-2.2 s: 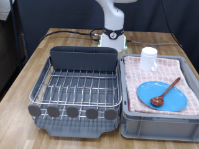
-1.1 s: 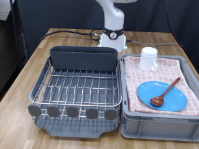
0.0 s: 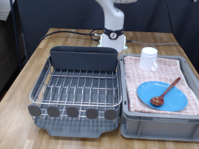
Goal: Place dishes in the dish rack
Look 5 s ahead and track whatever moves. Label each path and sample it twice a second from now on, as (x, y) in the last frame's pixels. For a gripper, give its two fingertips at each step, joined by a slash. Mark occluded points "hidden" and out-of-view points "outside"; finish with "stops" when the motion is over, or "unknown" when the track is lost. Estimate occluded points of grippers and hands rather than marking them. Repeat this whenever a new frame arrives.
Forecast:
gripper: outside/(190, 2) (162, 23)/(186, 28) (160, 45)/(184, 49) (166, 48)/(189, 56) (171, 61)/(193, 70) (169, 73)/(191, 81) (166, 82)/(187, 90) (163, 86)/(184, 94) (159, 87)/(180, 95) (163, 89)/(173, 93) (168, 89)/(170, 90)

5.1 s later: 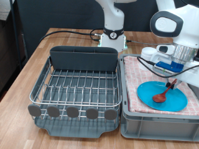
brown wooden spoon: (166, 91) (169, 74) (168, 59) (155, 49) (141, 39) (131, 33) (121, 31) (110, 30) (104, 32) (104, 35) (104, 39)
gripper: (168, 88)/(171, 89) (175, 72)/(177, 73) (172, 55)/(174, 56) (161, 43)/(163, 43) (150, 38)/(151, 39) (135, 33)/(135, 34) (127, 32)/(128, 33) (114, 30)/(114, 31) (107, 33)/(107, 34) (108, 35)/(108, 36) (108, 38)/(108, 39)

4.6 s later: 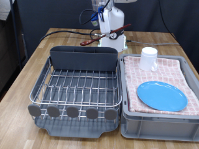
brown wooden spoon: (104, 36) (103, 40) (101, 44) (98, 46) (96, 49) (95, 51) stops
gripper: (108, 35)/(108, 36) (107, 39)/(107, 40) (104, 44)/(104, 45) (100, 46)/(99, 47) (97, 47)/(97, 48) (92, 42)/(91, 49) (96, 32)/(96, 40) (108, 21)/(112, 29) (126, 14)/(138, 21) (140, 15)/(156, 22) (140, 25)/(161, 30)

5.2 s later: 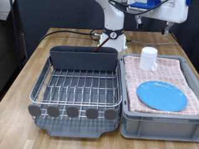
blue plate: (162, 96) (162, 96) (162, 96) (162, 96) (162, 96) (162, 96) (162, 96) (162, 96) (165, 97) (172, 97) (173, 97)
gripper: (141, 29)/(162, 35) (146, 48)/(168, 52) (144, 63)/(165, 65) (138, 70)/(158, 72) (136, 74)/(156, 75) (138, 78)/(158, 79) (140, 83)/(160, 83) (141, 86)/(161, 86) (141, 87)/(162, 88) (148, 87)/(155, 87) (152, 87)/(153, 87)

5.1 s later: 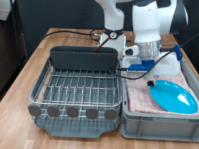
blue plate: (174, 97) (160, 84) (142, 65) (126, 55) (111, 47) (84, 46) (57, 44) (58, 45) (59, 48) (57, 57) (55, 65)
gripper: (152, 86)/(152, 86) (144, 67)/(144, 68) (130, 45)/(131, 45) (113, 27)/(113, 27) (102, 25)/(102, 26) (70, 27)/(70, 27) (46, 23)/(46, 23) (46, 24)/(47, 24) (47, 26)/(48, 26) (47, 37)/(47, 37) (46, 47)/(47, 47)

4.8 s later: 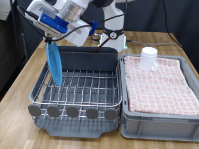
blue plate: (54, 63) (56, 70) (57, 77) (57, 78) (57, 79) stops
gripper: (46, 43)/(46, 43) (47, 52)/(47, 53) (48, 59)/(48, 59) (49, 60)/(51, 61) (48, 60)/(58, 64) (43, 51)/(66, 57) (41, 34)/(66, 39) (42, 24)/(68, 28) (65, 28)/(90, 30) (95, 31)/(119, 33) (120, 35)/(141, 35)

